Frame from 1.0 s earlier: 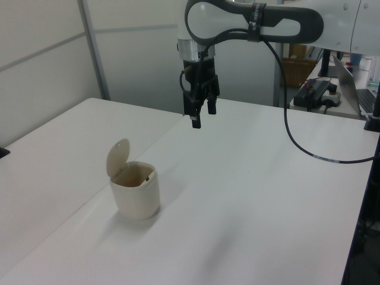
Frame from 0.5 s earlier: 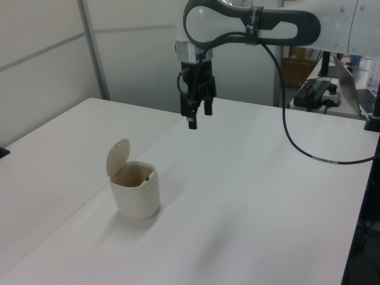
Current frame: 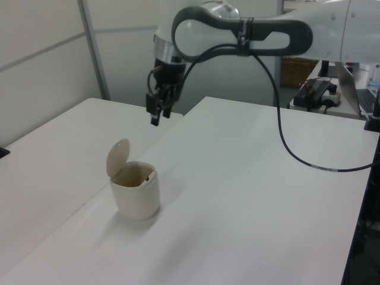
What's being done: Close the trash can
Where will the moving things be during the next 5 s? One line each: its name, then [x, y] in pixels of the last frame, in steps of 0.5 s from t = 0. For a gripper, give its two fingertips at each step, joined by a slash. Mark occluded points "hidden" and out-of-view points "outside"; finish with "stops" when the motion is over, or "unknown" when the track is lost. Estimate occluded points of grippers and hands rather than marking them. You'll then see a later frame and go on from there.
gripper: [169, 116]/[157, 124] [120, 128]/[117, 129] [106, 138]/[106, 139] [114, 150]/[114, 150] [133, 172]/[132, 172] [148, 171]/[148, 172] [159, 164]/[154, 168] [181, 136]/[165, 145] [204, 123]/[185, 136] [209, 124]/[191, 138] [209, 128]/[192, 142]

